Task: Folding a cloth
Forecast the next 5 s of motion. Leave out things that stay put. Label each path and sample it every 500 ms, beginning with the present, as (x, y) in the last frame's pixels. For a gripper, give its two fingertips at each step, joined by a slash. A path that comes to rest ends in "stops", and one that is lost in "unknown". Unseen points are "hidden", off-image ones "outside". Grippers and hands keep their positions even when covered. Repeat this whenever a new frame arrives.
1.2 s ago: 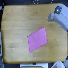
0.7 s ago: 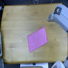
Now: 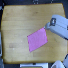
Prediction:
pink cloth: (38, 39) (38, 39) (38, 39) (38, 39) (38, 39) (38, 39) (38, 39) (38, 39) (39, 39) (38, 39) (36, 39)
robot gripper: (44, 28)/(46, 29) (40, 30)/(42, 32) (39, 31)/(41, 33) (40, 32)/(42, 33) (41, 33)/(43, 34) (42, 34)/(44, 35) (43, 34)/(44, 35) (44, 34)/(44, 35) (44, 34)/(44, 34) (42, 32)/(42, 32) (36, 32)/(37, 32)

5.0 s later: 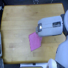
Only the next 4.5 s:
pink cloth: (36, 39) (35, 40) (34, 41) (34, 41) (34, 41) (34, 42) stops
robot gripper: (36, 32)/(37, 32) (32, 38)/(32, 38) (29, 41)/(30, 42) (29, 41)/(30, 42) (29, 41)/(30, 42) (28, 41)/(31, 42) (27, 40)/(31, 42) (26, 38)/(30, 39) (26, 33)/(30, 35) (30, 28)/(34, 31)

